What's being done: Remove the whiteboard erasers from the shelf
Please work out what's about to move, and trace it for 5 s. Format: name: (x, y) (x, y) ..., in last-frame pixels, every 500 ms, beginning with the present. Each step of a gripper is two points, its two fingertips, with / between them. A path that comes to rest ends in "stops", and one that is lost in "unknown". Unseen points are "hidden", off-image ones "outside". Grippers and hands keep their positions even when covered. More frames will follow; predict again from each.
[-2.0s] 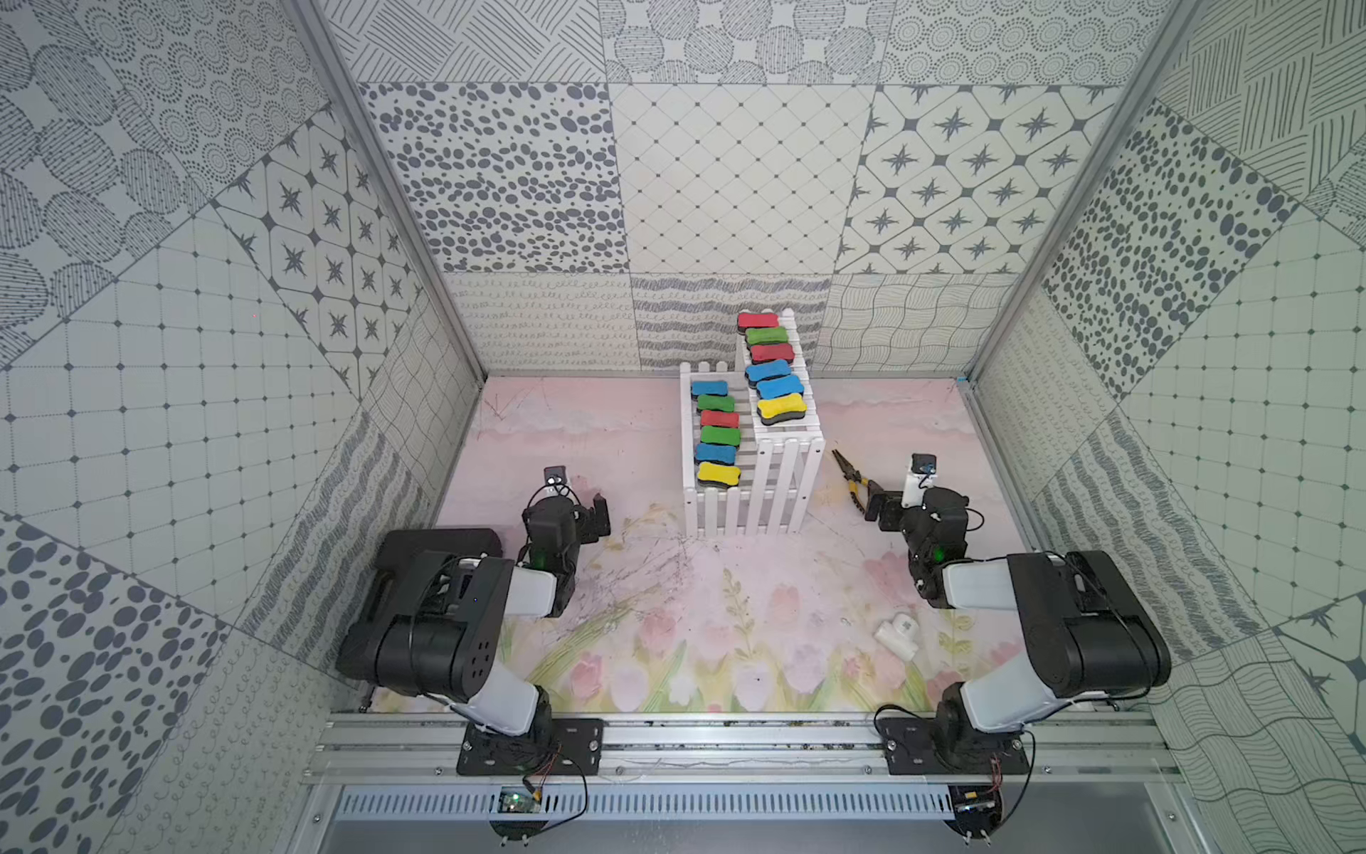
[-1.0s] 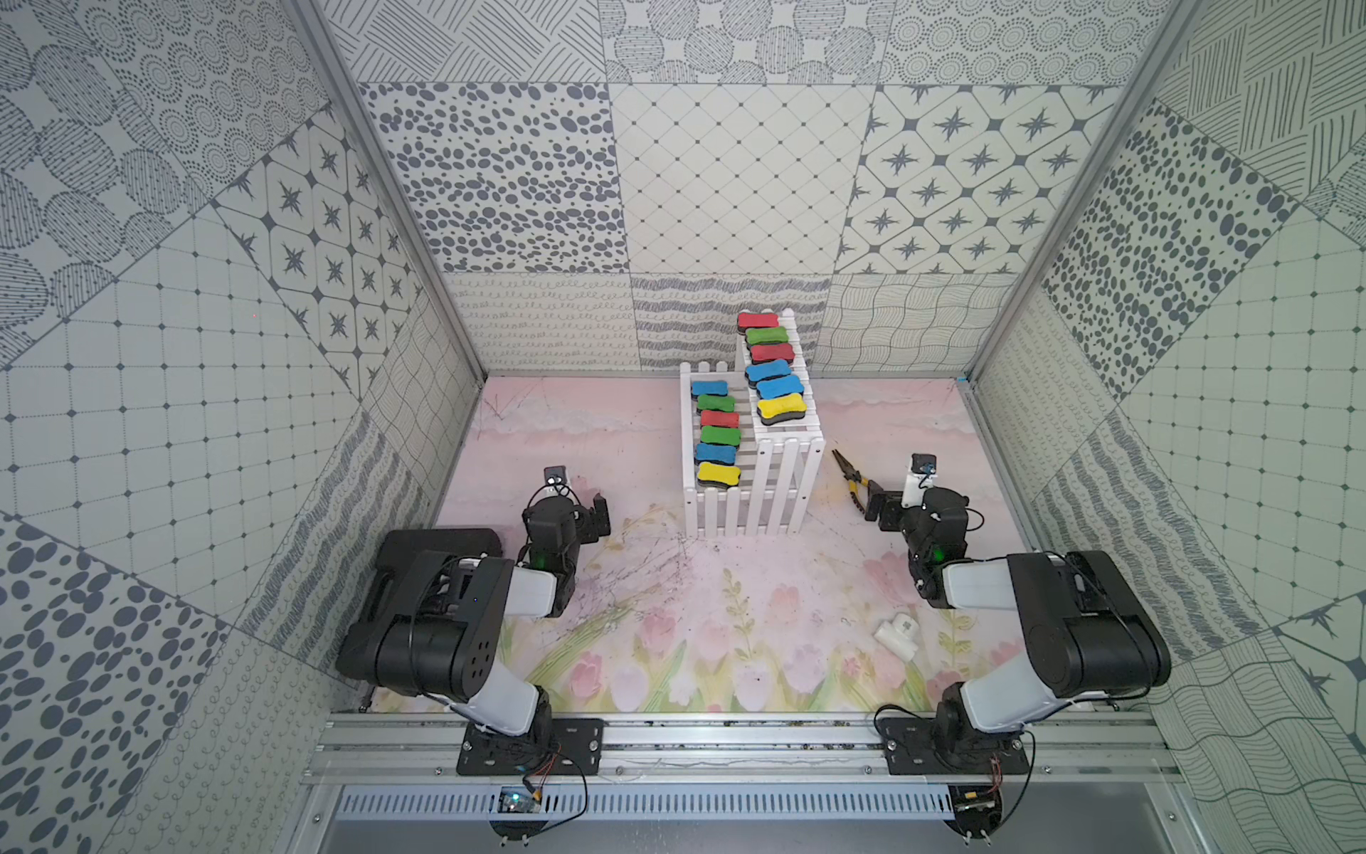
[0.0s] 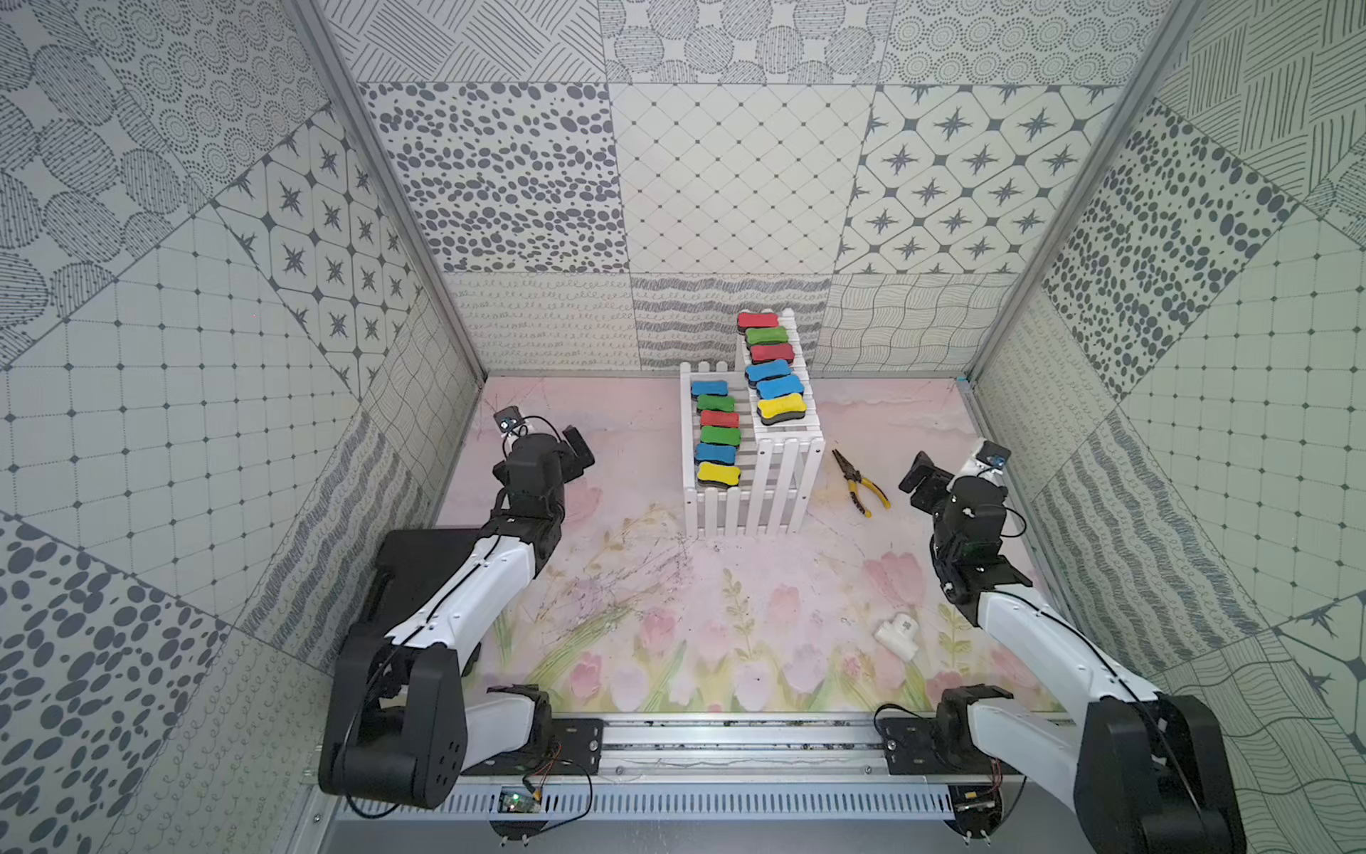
white slatted shelf: (753, 433) (753, 433) (754, 433) (756, 433) (757, 433) (763, 434) (769, 435) (771, 436) (775, 438) (792, 440) (795, 439)
yellow whiteboard eraser: (781, 408) (781, 408) (782, 408) (783, 408) (786, 408) (793, 408) (801, 408) (803, 408) (811, 408) (839, 408) (842, 407)
blue whiteboard eraser: (779, 389) (779, 389) (779, 389) (779, 389) (782, 389) (788, 389) (795, 389) (796, 389) (803, 389) (826, 391) (829, 390)
blue whiteboard eraser: (768, 371) (768, 371) (768, 371) (768, 371) (770, 371) (775, 372) (780, 373) (781, 374) (788, 374) (805, 378) (807, 378)
left gripper: (553, 436)/(574, 427) (580, 433)/(600, 434) (657, 474)/(678, 488) (668, 472)/(687, 485) (685, 477)/(701, 489) (698, 479)/(712, 489) (698, 453)/(709, 464) (702, 455)/(713, 468) (713, 489)/(726, 502) (753, 504)/(764, 517) (732, 452)/(741, 465)
right gripper: (903, 476)/(922, 453) (894, 497)/(910, 474) (870, 506)/(881, 484) (852, 514)/(861, 491) (846, 516)/(855, 492) (848, 514)/(856, 491) (849, 513)/(858, 489) (852, 512)/(860, 489) (854, 510)/(862, 487) stops

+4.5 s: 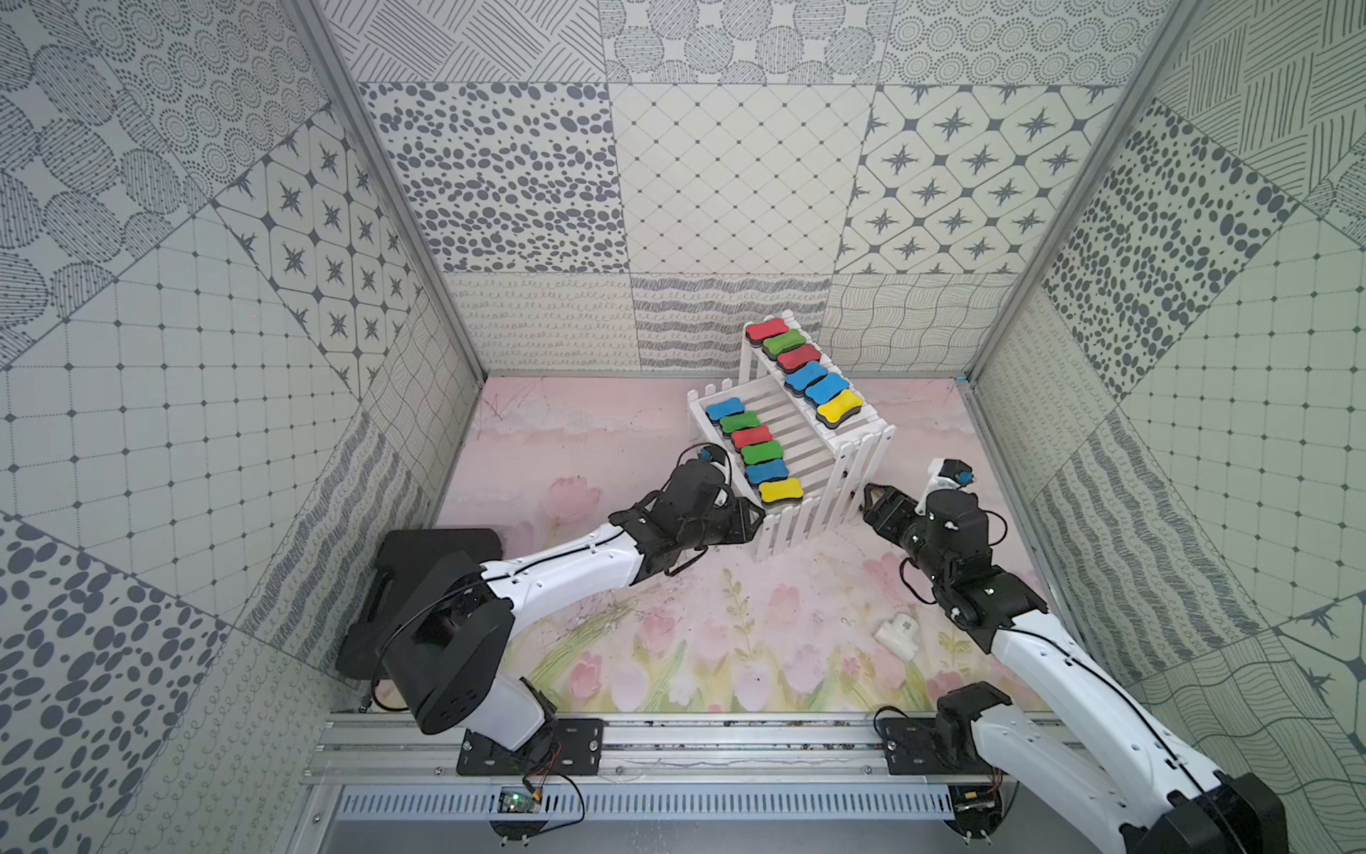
white slatted shelf: (792, 440) (795, 439) (797, 438) (798, 438) (798, 438) (803, 436) (804, 433) (788, 432) (762, 436) (745, 442) (745, 442)
yellow whiteboard eraser: (839, 408) (842, 407) (846, 406) (847, 406) (847, 406) (853, 403) (861, 398) (847, 392) (817, 389) (798, 389) (798, 389)
blue whiteboard eraser: (826, 391) (829, 390) (831, 389) (832, 389) (832, 389) (838, 387) (843, 383) (826, 380) (793, 381) (775, 384) (775, 384)
blue whiteboard eraser: (805, 378) (807, 378) (810, 378) (811, 378) (811, 378) (815, 376) (819, 374) (800, 374) (768, 379) (749, 384) (749, 384)
left gripper: (753, 504)/(764, 517) (732, 452)/(741, 465) (711, 401)/(718, 413) (707, 381)/(712, 393) (714, 382)/(719, 395) (717, 384)/(721, 396) (716, 390)/(719, 405) (698, 411)/(697, 433) (670, 440)/(670, 462) (653, 475)/(658, 496) (652, 490)/(659, 511)

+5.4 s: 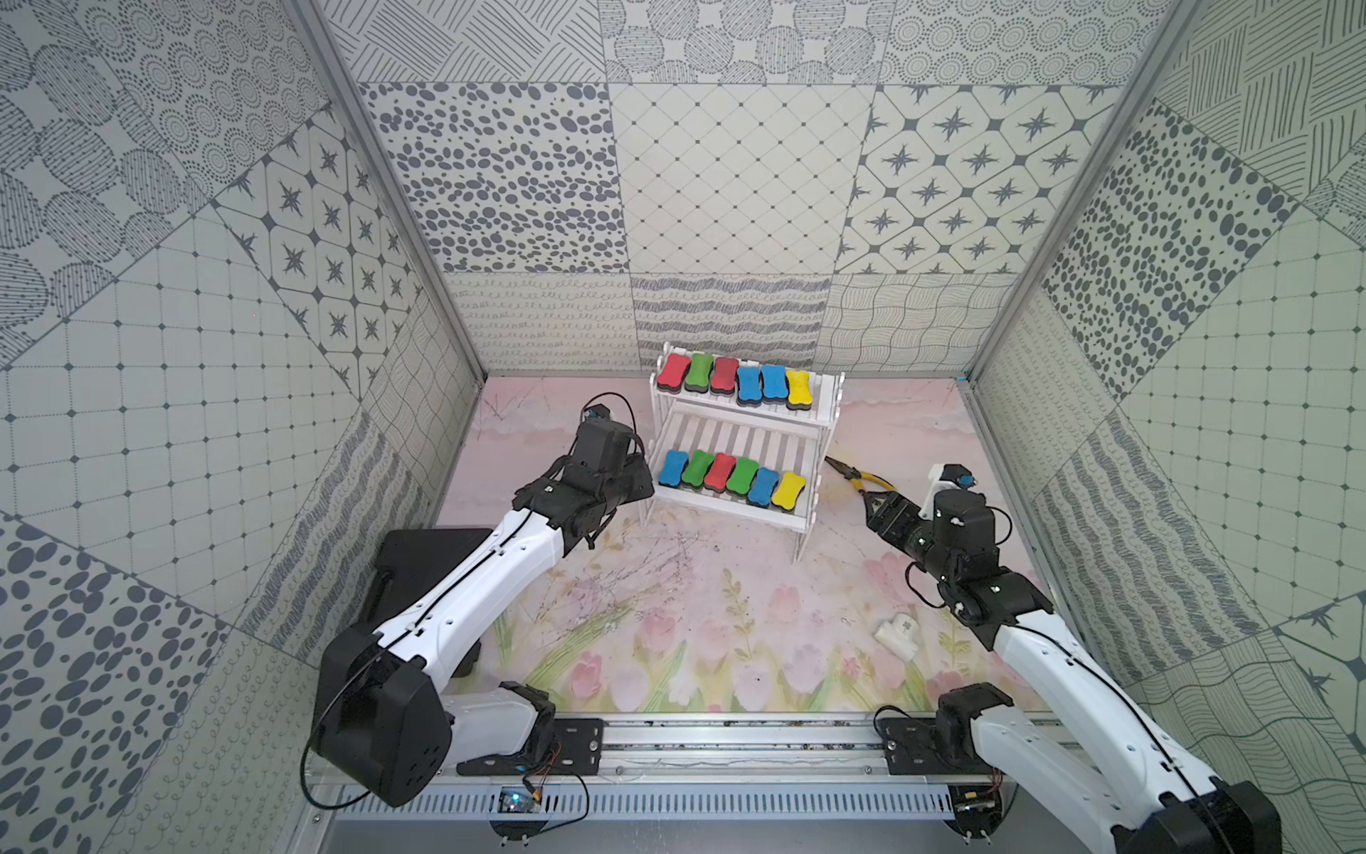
yellow whiteboard eraser: (798, 389) (797, 387) (796, 382) (792, 382) (792, 382) (792, 382) (792, 382) (794, 382) (794, 380) (809, 422) (807, 518)
left gripper: (647, 470)/(653, 489) (651, 474)/(656, 494) (658, 480)/(662, 502) (662, 492)/(667, 514) (666, 488)/(672, 514) (666, 500)/(671, 527) (666, 508)/(670, 536) (666, 508)/(670, 536) (666, 508)/(670, 536) (662, 518)/(666, 547) (657, 528)/(661, 558)
right gripper: (864, 517)/(869, 493) (867, 517)/(871, 493) (869, 516)/(873, 493) (869, 508)/(872, 484) (852, 457)/(847, 431) (811, 414)/(815, 395) (783, 385)/(795, 373) (785, 386)/(803, 378) (784, 385)/(803, 376) (798, 426)/(819, 419) (797, 522)/(818, 516)

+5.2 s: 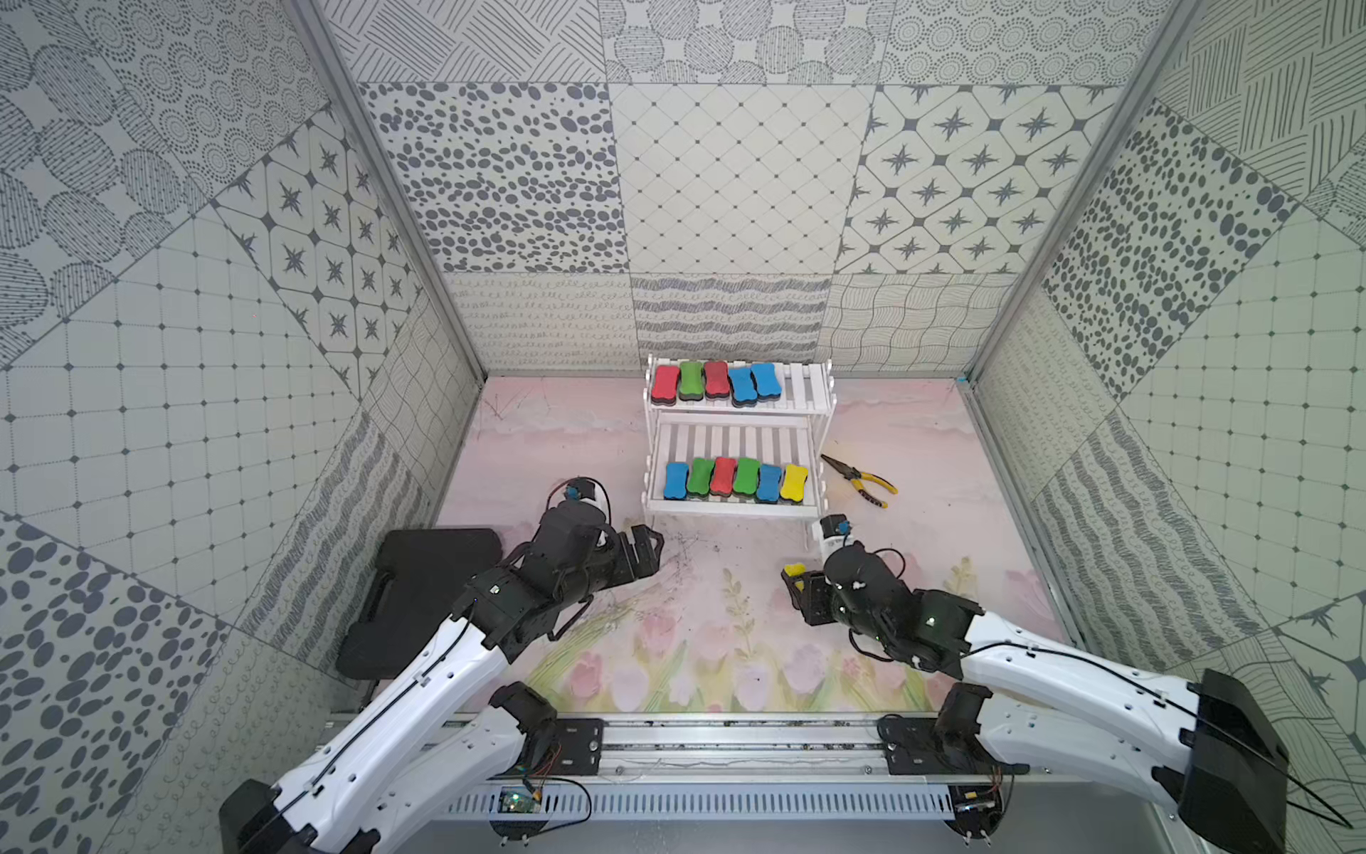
blue whiteboard eraser: (766, 380) (766, 380) (766, 380) (766, 380) (766, 380) (766, 380) (766, 380) (768, 378) (769, 378) (774, 380) (814, 421)
right gripper: (788, 585)/(809, 579) (783, 587)/(805, 581) (782, 583)/(805, 575) (798, 545)/(813, 524) (784, 444)/(802, 427) (757, 378)/(777, 368) (753, 382)/(775, 374) (758, 382)/(779, 376) (758, 382)/(779, 376) (763, 385)/(784, 378) (803, 431)/(825, 423)

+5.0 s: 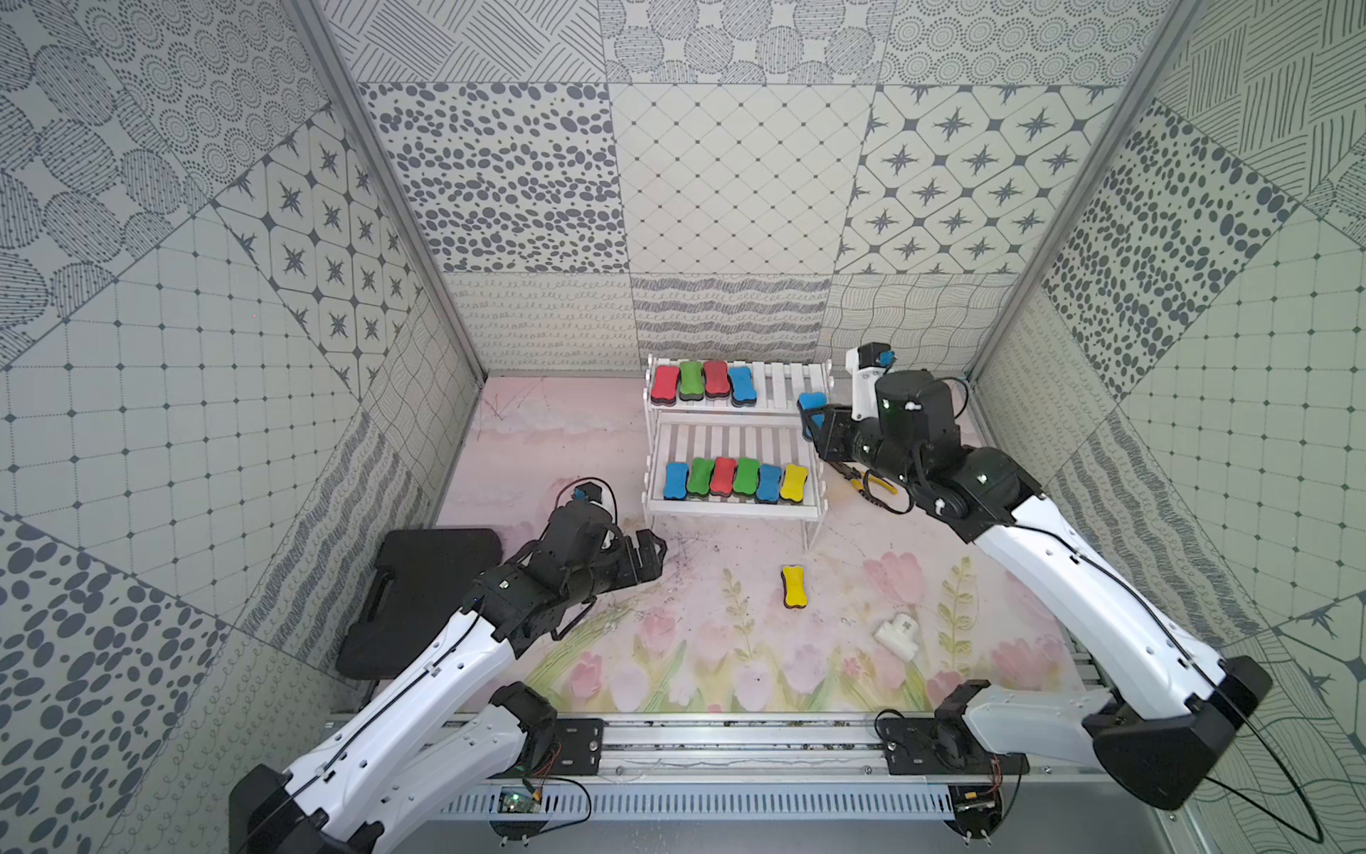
blue whiteboard eraser: (815, 412) (792, 547) (766, 579) (762, 585) stops
blue whiteboard eraser: (743, 386) (743, 386) (743, 386) (743, 386) (743, 386) (743, 386) (743, 386) (743, 383) (744, 379) (749, 378) (791, 419)
right gripper: (805, 423)/(826, 414) (781, 555)/(805, 549) (756, 585)/(779, 579) (754, 568)/(775, 556) (754, 509)/(775, 496) (745, 392)/(763, 378) (732, 384)/(753, 376) (732, 384)/(753, 378) (734, 384)/(756, 378) (741, 384)/(762, 378) (781, 432)/(804, 426)

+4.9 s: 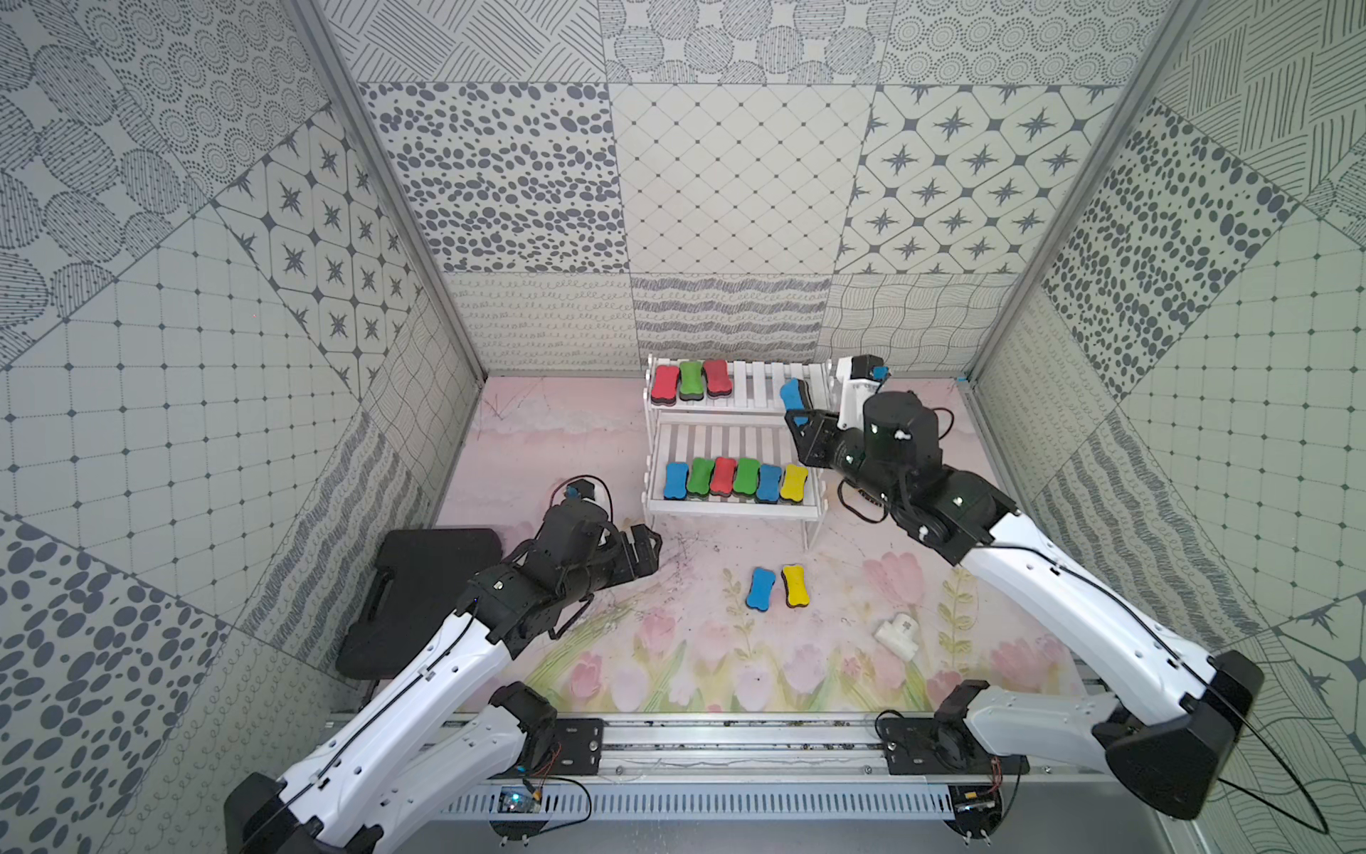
blue whiteboard eraser: (796, 401) (760, 535) (739, 576) (732, 581) (730, 584) (730, 587) (731, 590) (732, 593) (732, 594) hidden hidden
right gripper: (785, 414)/(809, 408) (752, 550)/(775, 541) (728, 585)/(751, 579) (719, 587)/(742, 581) (716, 585)/(741, 578) (724, 582)/(751, 573) (739, 583)/(766, 572) (755, 585)/(780, 570) (736, 578)/(758, 563) (720, 596)/(738, 584) (715, 598)/(732, 587)

